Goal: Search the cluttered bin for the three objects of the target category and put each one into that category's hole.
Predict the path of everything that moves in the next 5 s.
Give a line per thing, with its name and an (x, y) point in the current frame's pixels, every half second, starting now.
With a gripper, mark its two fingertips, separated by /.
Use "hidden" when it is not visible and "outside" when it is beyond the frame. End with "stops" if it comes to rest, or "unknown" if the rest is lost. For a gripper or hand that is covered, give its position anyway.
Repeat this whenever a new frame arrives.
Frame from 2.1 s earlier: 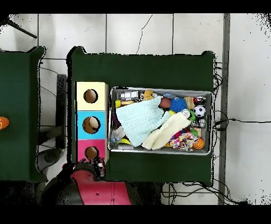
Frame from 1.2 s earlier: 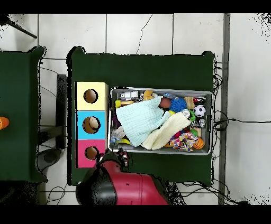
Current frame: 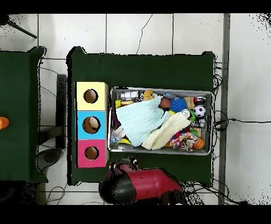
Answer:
gripper: (124, 159)/(133, 156) (109, 162)/(117, 158) (113, 167)/(121, 164) (114, 174)/(121, 171) (115, 172)/(123, 169) (116, 173)/(124, 171) (109, 165)/(117, 161) (109, 165)/(116, 161) (110, 165)/(118, 162) (115, 164)/(122, 161) (125, 154)/(132, 151)

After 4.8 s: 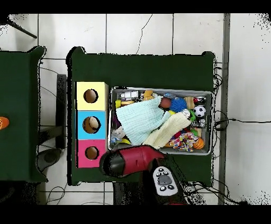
gripper: (120, 160)/(127, 157) (126, 151)/(134, 149) (121, 148)/(129, 145) (115, 143)/(124, 140) (109, 127)/(117, 124) (109, 121)/(117, 117) (120, 117)/(128, 114) (125, 125)/(132, 121) (118, 131)/(125, 126) (115, 135)/(122, 130) (120, 138)/(127, 134)

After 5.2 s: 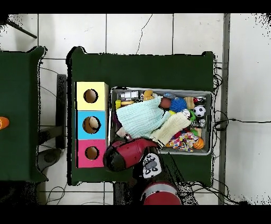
gripper: (122, 138)/(128, 134) (128, 140)/(135, 137) (128, 142)/(136, 139) (125, 140)/(133, 137) (122, 141)/(130, 138) (113, 141)/(120, 135) (110, 142)/(115, 134) (118, 142)/(120, 133) (124, 141)/(126, 132) (121, 140)/(121, 131) (126, 138)/(127, 129)

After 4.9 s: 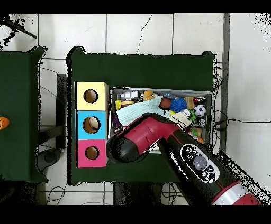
gripper: (124, 138)/(125, 130) (132, 133)/(134, 125) (136, 127)/(138, 119) (132, 129)/(134, 121) (132, 132)/(133, 123) (138, 134)/(140, 126) (141, 135)/(143, 127) (136, 141)/(138, 132) (131, 145)/(132, 137) (130, 145)/(131, 137) (134, 147)/(134, 139)

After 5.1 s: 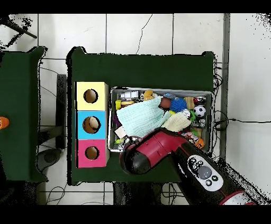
small blue and white carton: (125, 145) (125, 144) (124, 144) (124, 143) (123, 143) hidden hidden (123, 142) (129, 139) (132, 138) (132, 138)
gripper: (134, 147)/(134, 139) (133, 148)/(133, 140) (133, 148)/(134, 140) (133, 148)/(133, 140) (133, 145)/(136, 138) (130, 144)/(133, 136) (121, 147)/(124, 139) (117, 151)/(119, 143) (123, 152)/(125, 144) (131, 151)/(134, 144) (134, 150)/(137, 142)

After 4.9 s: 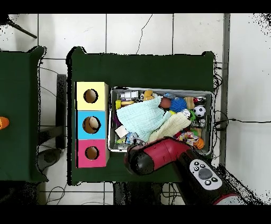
gripper: (134, 150)/(137, 142) (127, 144)/(130, 136) (120, 139)/(124, 131) (119, 139)/(123, 131) (116, 140)/(119, 132) (111, 143)/(113, 135) (110, 141)/(111, 133) (116, 139)/(117, 131) (122, 139)/(122, 131) (115, 137)/(114, 129) (113, 137)/(113, 129)

